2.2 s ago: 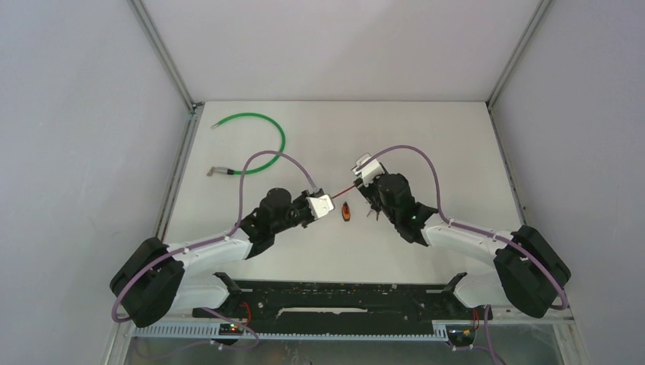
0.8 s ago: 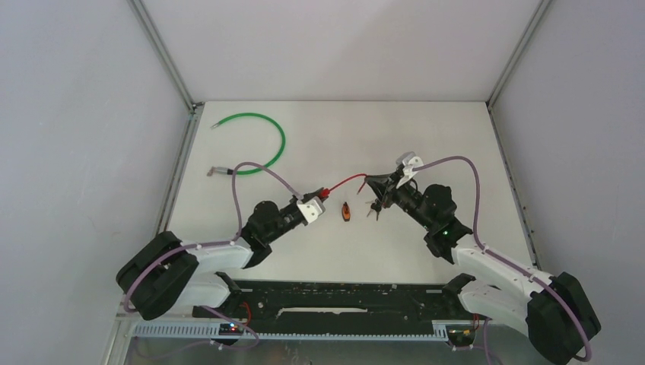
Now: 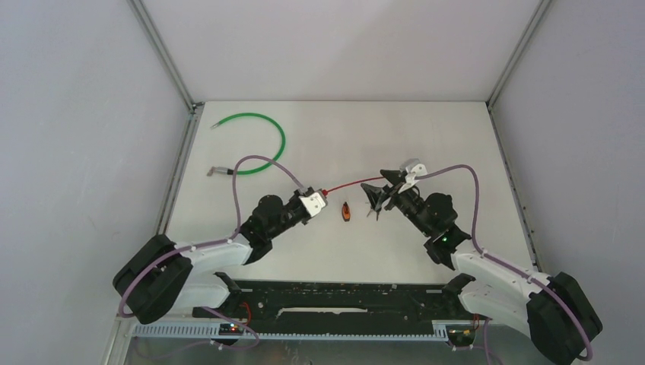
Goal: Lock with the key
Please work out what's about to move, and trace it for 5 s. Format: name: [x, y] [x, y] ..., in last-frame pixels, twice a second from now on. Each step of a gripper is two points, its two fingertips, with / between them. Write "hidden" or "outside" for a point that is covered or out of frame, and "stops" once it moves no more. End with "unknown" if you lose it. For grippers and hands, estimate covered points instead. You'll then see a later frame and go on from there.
red cable lock: [341, 187] [338, 179] [340, 190] [339, 194] [338, 196] [341, 195] [352, 193] [352, 189] [350, 184] stops
robot's left gripper: [323, 193]/[325, 195] [314, 190]/[316, 192] [319, 196]/[321, 198] [323, 204]/[324, 207] [323, 203]/[324, 205] [329, 198]/[330, 201] [343, 201]/[343, 203] [347, 197]/[347, 200] stops
robot's right gripper: [362, 183]/[379, 171] [337, 207]/[354, 184] [356, 190]/[377, 172] [358, 190]/[376, 174] [370, 180]/[373, 178] [372, 176]/[372, 176] [369, 176]/[370, 176] [362, 169]/[362, 169] [357, 157]/[357, 157] [351, 160]/[351, 160] [348, 162]/[348, 162]

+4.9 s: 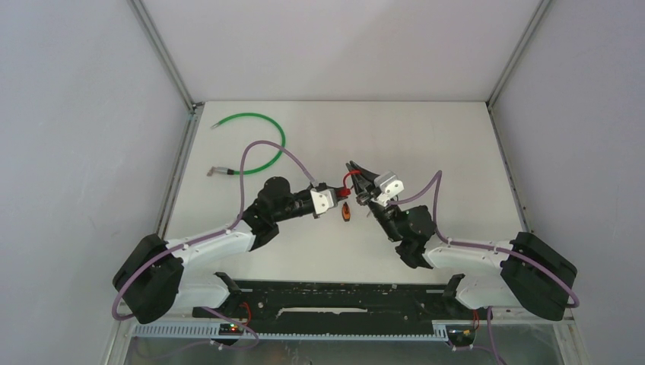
robot's right gripper: [349, 161]/[349, 161] [349, 162]/[349, 162] [351, 160]/[351, 160] [352, 158]/[353, 158] [355, 155]/[355, 155] [352, 152]/[352, 152] [350, 149]/[350, 149] [346, 147]/[347, 147] [344, 146]/[344, 146] [346, 146]/[346, 146] [365, 162]/[369, 159]

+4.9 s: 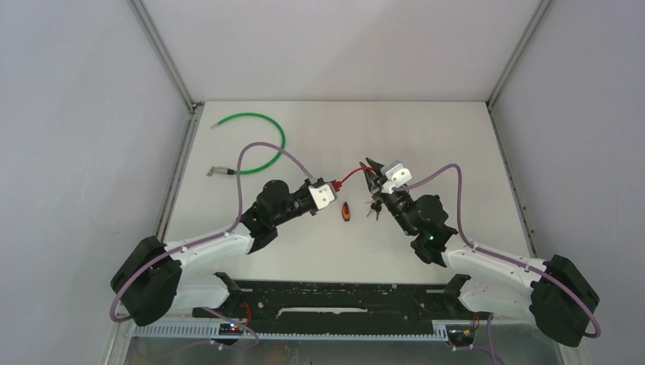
red cable lock: [348, 176] [349, 181] [348, 185] [345, 185] [342, 186] [340, 186] [340, 181] [335, 180] [331, 181] [328, 182] [325, 184]
robot's left gripper: [337, 185]/[338, 188] [330, 190]/[331, 192] [325, 192]/[327, 194] [324, 193]/[325, 195] [323, 193]/[324, 196] [324, 193]/[325, 196] [326, 191]/[327, 193] [328, 186]/[329, 189] [326, 187]/[328, 189] [322, 189]/[324, 191] [321, 190]/[323, 192]
robot's right gripper: [362, 160]/[366, 157] [373, 172]/[384, 166] [378, 177]/[392, 169] [375, 182]/[391, 171] [372, 177]/[386, 166] [374, 170]/[376, 168] [366, 161]/[367, 160] [345, 158]/[346, 157] [337, 163]/[338, 163] [333, 168]/[333, 167] [329, 169]/[329, 168]

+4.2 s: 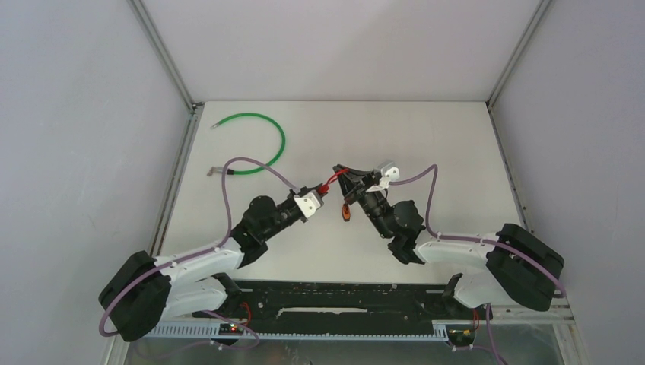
red cable lock: [330, 181] [327, 183] [324, 185] [322, 186] [320, 185] [316, 184] [315, 184] [309, 182] [304, 182] stops
robot's left gripper: [324, 188]/[326, 190] [322, 189]/[323, 191] [321, 189]/[323, 192] [319, 190]/[320, 193] [317, 190]/[319, 193] [313, 189]/[315, 192] [312, 189]/[314, 191] [306, 189]/[308, 191] [302, 187]/[304, 189] stops
robot's right gripper: [335, 165]/[336, 165] [332, 167]/[332, 167] [328, 169]/[328, 169] [327, 170]/[327, 170] [324, 171]/[324, 171] [318, 169]/[318, 168] [316, 169]/[316, 169] [310, 170]/[311, 170] [304, 168]/[304, 168] [300, 169]/[300, 168] [299, 168]/[299, 168]

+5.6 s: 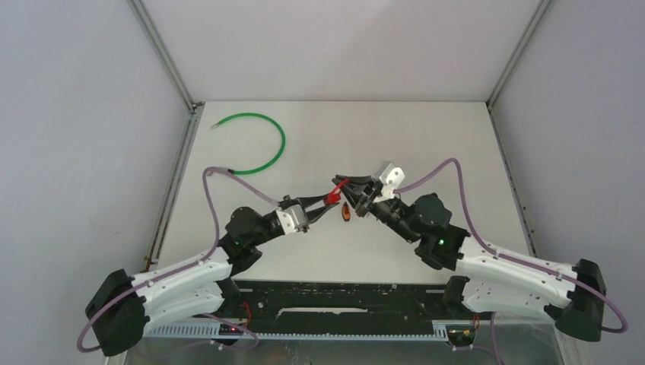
red cable lock: [336, 193] [366, 202] [366, 200] [365, 198] [364, 199] [364, 201] [366, 204] [366, 206] [365, 208] [362, 211] [365, 214]
robot's left gripper: [337, 197]/[339, 200] [369, 203]/[370, 206] [369, 204]/[370, 207] [367, 203]/[368, 206] [366, 207]/[367, 210] [365, 211]/[366, 214] [363, 215]/[364, 218] [363, 217]/[364, 219] [363, 217]/[364, 220] [367, 221]/[367, 224] [368, 224]/[368, 226]
robot's right gripper: [334, 178]/[334, 178] [365, 200]/[366, 200] [370, 198]/[371, 198] [366, 194]/[366, 193] [363, 193]/[364, 193] [364, 196]/[365, 195] [375, 200]/[376, 200] [373, 201]/[374, 201] [370, 200]/[371, 200] [356, 203]/[357, 202] [362, 205]/[362, 205]

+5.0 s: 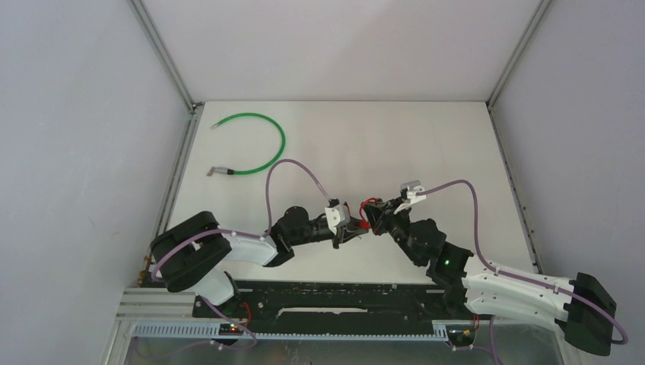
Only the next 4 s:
robot's left gripper: [368, 224]/[369, 227] [369, 226]/[369, 228] [366, 222]/[367, 225] [362, 217]/[363, 219] [359, 213]/[360, 216] [358, 212]/[359, 215] [357, 215]/[359, 218] [368, 230]/[369, 232] [375, 222]/[375, 226]
robot's right gripper: [362, 206]/[362, 205] [364, 215]/[365, 215] [369, 220]/[370, 220] [368, 216]/[368, 216] [365, 212]/[365, 212] [362, 210]/[363, 210] [361, 204]/[361, 204] [358, 205]/[358, 204] [366, 210]/[373, 207]

